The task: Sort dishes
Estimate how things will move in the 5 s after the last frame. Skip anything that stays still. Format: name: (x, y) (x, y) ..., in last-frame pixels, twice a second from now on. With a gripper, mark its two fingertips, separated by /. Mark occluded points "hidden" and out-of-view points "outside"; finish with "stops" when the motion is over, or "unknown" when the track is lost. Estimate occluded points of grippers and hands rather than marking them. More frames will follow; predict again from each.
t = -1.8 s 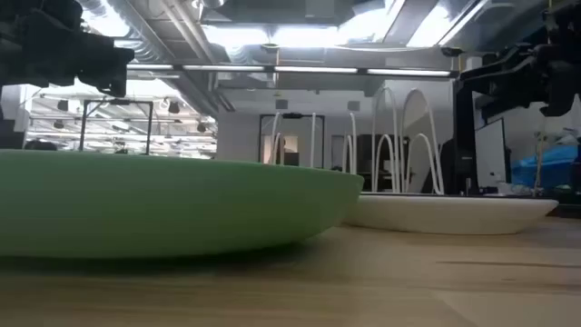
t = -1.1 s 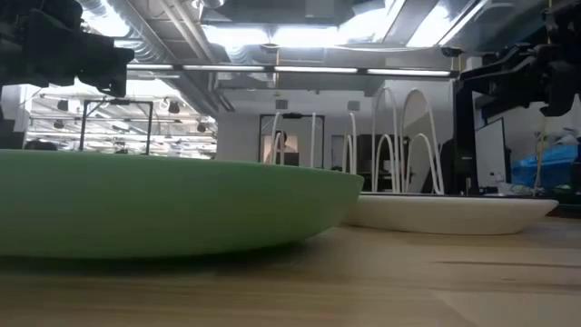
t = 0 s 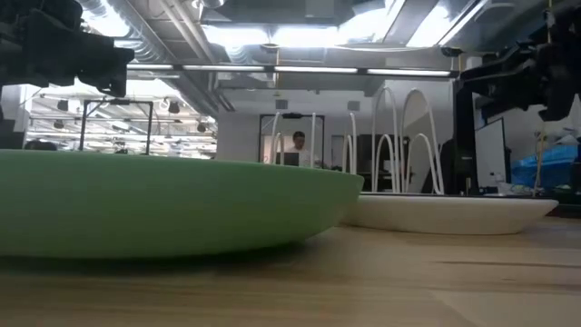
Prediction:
robot's right gripper: (465, 87)/(463, 78) (466, 87)/(464, 76) outside outside outside outside outside/(237, 34) (234, 116)/(255, 138) (260, 172)/(279, 186) (265, 205)/(281, 213) (247, 159)/(248, 160)

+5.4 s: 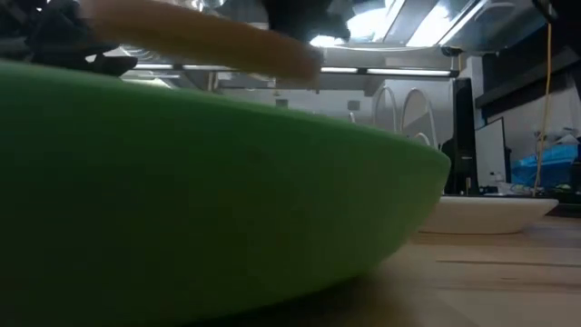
orange plate: (202, 38) (274, 60) (293, 85) (291, 84) (288, 81) (287, 78) (286, 76) (282, 77) (276, 80) (271, 83) (281, 60)
robot's left gripper: (134, 66)/(119, 51) (134, 66)/(119, 50) (152, 69)/(144, 57) (176, 34)/(168, 31) (261, 75)/(254, 83) (277, 50)/(273, 61) (267, 82)/(263, 93) (265, 90)/(264, 92) (264, 85)/(263, 87) (258, 90)/(258, 92) (290, 23)/(291, 22)
robot's right gripper: (275, 66)/(276, 66) (324, 56)/(324, 56) (338, 77)/(338, 77) (336, 79)/(336, 79) (334, 79)/(334, 79) (334, 79)/(334, 79) (332, 78)/(332, 78) (329, 76)/(330, 77) (308, 70)/(318, 75) (309, 74)/(321, 79) (336, 23)/(346, 25)

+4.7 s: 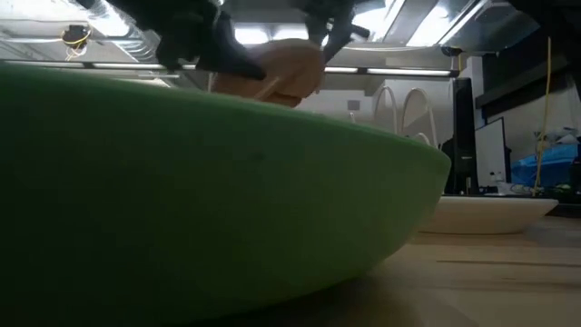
green plate: (163, 191) (163, 191) (163, 191) (163, 191) (163, 191) (163, 191) (163, 191) (164, 185) (166, 170) (168, 156) (182, 78)
orange plate: (269, 75) (289, 49) (282, 111) hidden hidden hidden hidden hidden hidden hidden hidden
robot's left gripper: (264, 76)/(263, 77) (297, 7)/(298, 5) (294, 71)/(295, 70) (293, 123)/(298, 119) (294, 100)/(305, 90) (281, 48)/(290, 40) (243, 16)/outside outside outside outside outside
robot's right gripper: (313, 58)/(324, 61) (347, 11)/(356, 12) (348, 18)/(357, 18) (349, 38)/(357, 37) (351, 43)/(359, 42) (366, 44)/(371, 43) (367, 12)/(368, 15) outside outside outside outside

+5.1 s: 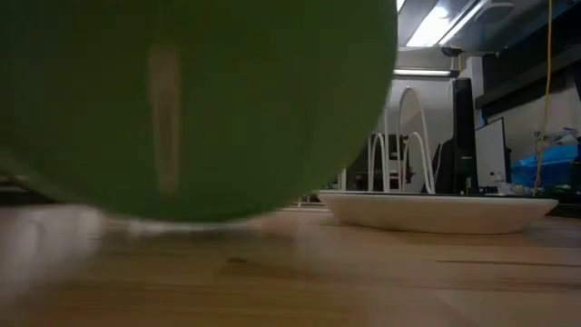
green plate: (186, 59) (294, 9) (353, 16) (365, 25) (361, 94) (357, 121) (354, 128) (356, 131) (360, 136) (365, 143) (365, 143)
orange plate: hidden (281, 163) (281, 163) (281, 163) (257, 163) (249, 163) stops
white wire dish rack: (345, 156) (345, 156) (345, 156) (345, 156) (316, 155) (306, 154) stops
robot's left gripper: outside outside outside outside (357, 35)/(358, 34) (355, 61)/(359, 55) (348, 69)/(356, 57) (355, 69)/(363, 56) (354, 70)/(363, 62) (364, 69)/(372, 64) (371, 40)/(379, 32)

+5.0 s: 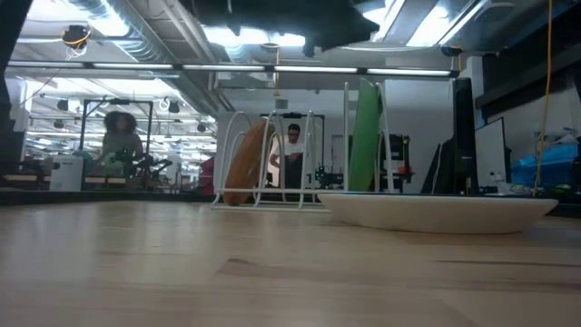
white plate with blue inside: (442, 205) (442, 205) (442, 205) (443, 205) (466, 209) (475, 211) (464, 205) (449, 199) (437, 191) (437, 176) (436, 161)
white plate: (438, 213) (438, 213) (438, 213) (439, 213) (466, 219) (478, 222) stops
robot's left gripper: (371, 40)/(379, 32) (323, 82)/(313, 80) (335, 116)/(320, 121) (335, 131)/(319, 138) (333, 133)/(317, 140) (331, 126)/(309, 135) (330, 125)/(308, 134) (335, 161)/(312, 174) (337, 190)/(313, 208) (332, 187)/(325, 193) (331, 164)/(330, 165)
robot's right gripper: outside (411, 17)/(406, 19) (446, 150)/(443, 139) (478, 201)/(476, 188) (452, 209)/(453, 198) (455, 204)/(456, 194) (496, 160)/(492, 154) (520, 219)/(516, 215) (477, 240)/(478, 234) (468, 227)/(467, 223) (429, 154)/(426, 154)

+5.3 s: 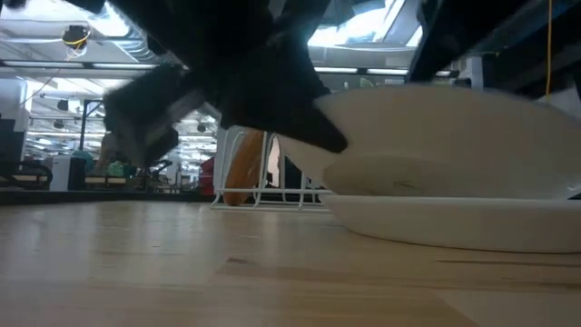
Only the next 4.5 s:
green plate: (365, 143) hidden hidden (365, 143) (366, 143) (369, 140) (373, 139) (381, 138) (394, 137) (397, 136)
orange plate: (248, 163) (248, 163) (248, 163) (248, 163) (249, 163) (252, 162) (256, 162) (259, 161) (263, 160) (264, 159)
white plate with blue inside: (436, 153) (390, 91) (332, 44) (293, 33) (290, 77) (294, 126) (299, 151) (302, 154) (306, 151) (306, 148)
white wire dish rack: (305, 154) (305, 154) (305, 154) (305, 154) (306, 154) (310, 153) (313, 151) (318, 150) (328, 150) (330, 150)
robot's left gripper: (339, 144)/(339, 144) (344, 11)/(344, 11) outside outside (294, 22)/(294, 22) (302, 88)/(302, 87) (304, 125)/(306, 125) (305, 128)/(314, 128) (311, 120)/(320, 125) (315, 106)/(322, 113)
robot's right gripper: (408, 85)/(404, 91) outside outside outside outside outside outside outside stops

